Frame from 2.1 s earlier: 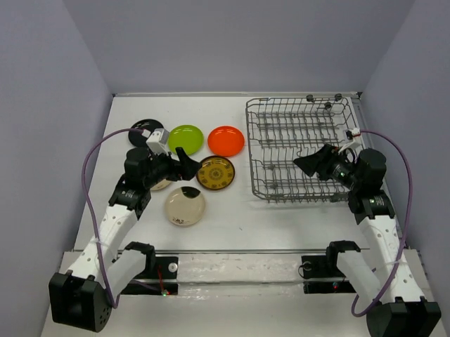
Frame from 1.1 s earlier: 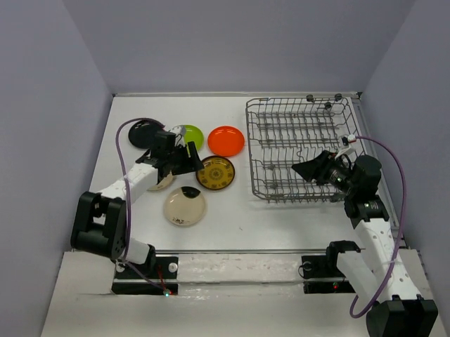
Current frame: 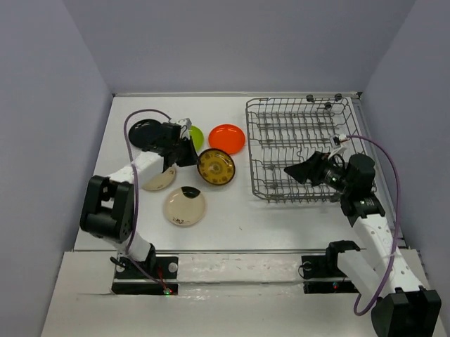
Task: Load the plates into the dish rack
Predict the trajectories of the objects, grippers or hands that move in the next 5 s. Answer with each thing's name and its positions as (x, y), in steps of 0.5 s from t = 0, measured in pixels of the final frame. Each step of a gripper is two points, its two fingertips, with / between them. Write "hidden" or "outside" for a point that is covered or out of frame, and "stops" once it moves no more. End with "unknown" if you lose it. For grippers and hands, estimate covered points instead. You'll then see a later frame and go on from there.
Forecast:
yellow patterned plate: (216, 166) (219, 154) (258, 146) (303, 129) (339, 126) (344, 129) (338, 135) (336, 138) (337, 141) hidden (337, 141)
robot's left gripper: (200, 161)/(200, 161) (198, 148)/(198, 148) (209, 157)/(210, 158) (193, 151)/(211, 160) (201, 162)/(219, 175) (203, 163)/(221, 178) (203, 164)/(221, 178) (201, 163)/(220, 177) (199, 162)/(219, 170) (192, 160)/(208, 156) (201, 158)/(212, 147)
robot's right gripper: (284, 168)/(293, 168) (251, 170)/(261, 167) (237, 162)/(240, 162) (293, 128)/(294, 128) (360, 134)/(361, 134) (352, 129)/(353, 129) (349, 135)/(350, 135) (342, 138)/(350, 139) (339, 130)/(357, 134) (286, 128)/(301, 128) (272, 145)/(285, 144)

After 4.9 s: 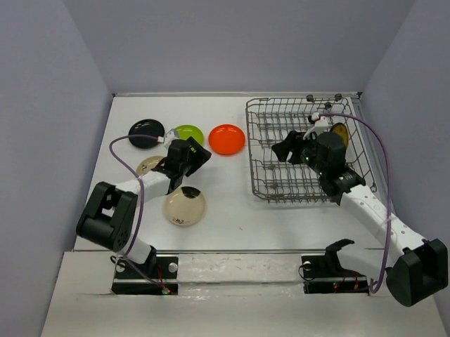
orange plate: (226, 139) (226, 139) (228, 139) (221, 140) (214, 130) (223, 142) (222, 143) (231, 153) (279, 130) (326, 135) hidden
robot's left gripper: (198, 162)/(210, 152) (209, 151)/(217, 142) (216, 146)/(217, 146) (205, 145)/(205, 145) (195, 139)/(195, 139) (202, 147)/(202, 147) (198, 146)/(198, 146) (210, 153)/(210, 153) (197, 149)/(215, 154) (189, 157)/(209, 163) (191, 159)/(211, 167)
robot's right gripper: (272, 145)/(285, 144) (272, 145)/(284, 143) (271, 146)/(283, 144) (267, 148)/(279, 146) (242, 149)/(255, 145) (236, 151)/(245, 147) (252, 151)/(263, 145) (243, 156)/(252, 150) (278, 131)/(278, 131) (342, 138)/(342, 138) (341, 139)/(341, 139)

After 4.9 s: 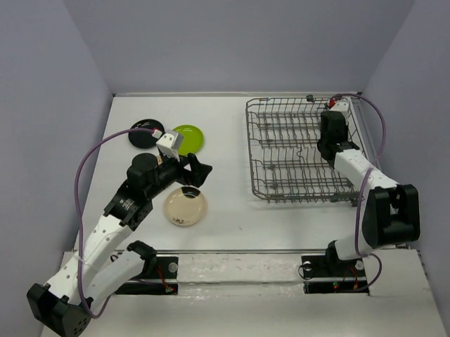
beige plate with black patch: (186, 206) (186, 206) (186, 206) (186, 206) (186, 206) (184, 207) (181, 208) hidden hidden (314, 143) (315, 143)
robot's left gripper: (192, 159)/(211, 166) (191, 159)/(210, 166) (189, 158)/(209, 165) (176, 153)/(198, 158) (158, 150)/(183, 151) (158, 150)/(183, 152) (158, 150)/(183, 152) (160, 151)/(185, 154) (161, 151)/(185, 154) stops
robot's right gripper: (343, 138)/(344, 138) (335, 139)/(336, 139) (324, 137)/(341, 138) (285, 126)/(296, 127) (204, 179)/(212, 177) (192, 197)/(197, 195) (209, 175)/(209, 175) (338, 114)/(338, 114) (336, 130)/(336, 130) (329, 135)/(329, 135) (318, 139)/(330, 138)

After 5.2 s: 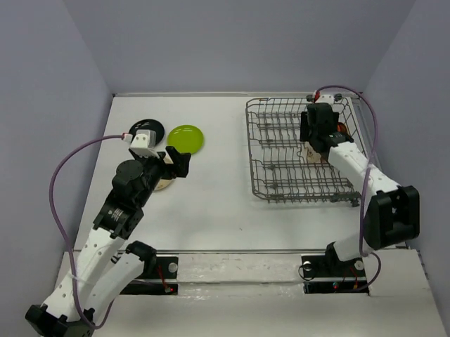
green plate: (186, 140) (186, 140) (186, 140) (187, 139) (189, 138) (192, 140) (200, 125) (222, 144) (245, 140) (290, 130) (309, 143)
robot's left gripper: (166, 152)/(189, 153) (169, 152)/(188, 146) (162, 134)/(177, 123) (163, 146)/(175, 138) (172, 146)/(174, 145) (176, 142)/(176, 142) (180, 125)/(180, 125) (201, 146)/(201, 146) (194, 149)/(208, 150) (191, 153)/(207, 157) (193, 155)/(209, 160)
robot's right gripper: (311, 132)/(329, 133) (289, 133)/(305, 133) (279, 142)/(290, 141) (280, 141)/(290, 140) (279, 142)/(289, 141) (272, 147)/(284, 144) (247, 149)/(260, 144) (231, 144)/(243, 140) (253, 134)/(253, 133) (323, 123)/(324, 123) (321, 132)/(321, 132)

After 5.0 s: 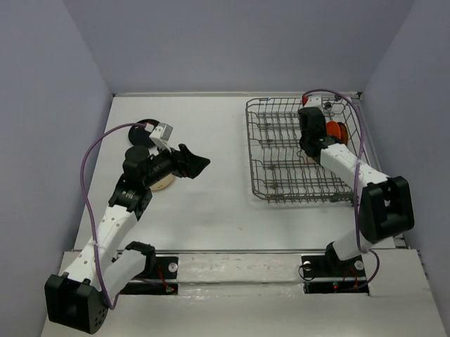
black plate: (146, 133) (146, 133) (146, 133) (146, 133) (146, 133) (146, 133) (146, 133) (148, 132) (164, 119) (201, 117) (239, 135)
robot's left gripper: (193, 155)/(209, 160) (192, 155)/(209, 159) (191, 155)/(208, 158) (189, 154)/(206, 157) (168, 154)/(188, 150) (143, 148)/(158, 134) (129, 147)/(139, 133) (136, 141)/(138, 138) (137, 129)/(137, 129) (192, 122)/(192, 122) (211, 141)/(211, 141)
robot's right gripper: (321, 132)/(321, 132) (322, 133)/(322, 133) (316, 130)/(316, 130) (314, 133)/(315, 133) (304, 134)/(320, 132) (295, 131)/(314, 132) (291, 135)/(308, 135) (287, 136)/(304, 136) (262, 140)/(277, 139) (236, 142)/(251, 138) (242, 139)/(243, 139)

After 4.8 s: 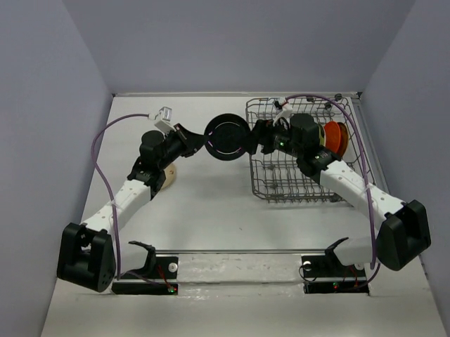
black plate: (227, 137) (256, 132) (297, 135) (300, 142) stops
beige plate with small motifs: (155, 173) (155, 173) (155, 173) (155, 173) (155, 173) (155, 173) (157, 172) (174, 161) (202, 163) (217, 164) (279, 133)
robot's left gripper: (206, 136)/(206, 136) (195, 144)/(212, 144) (181, 147)/(202, 149) (177, 146)/(198, 148) (169, 153)/(189, 147) (129, 182)/(145, 166) (142, 188)/(147, 179) (156, 179)/(156, 179) (187, 166)/(187, 166) (191, 170)/(202, 170) (184, 147)/(202, 156)
robot's right gripper: (236, 142)/(250, 138) (260, 132)/(260, 132) (319, 129)/(320, 129) (310, 137)/(311, 137) (290, 135)/(311, 135) (288, 135)/(310, 135) (286, 137)/(307, 137) (273, 138)/(283, 137) (228, 153)/(242, 147) (220, 154)/(220, 153) (299, 114)/(301, 114)

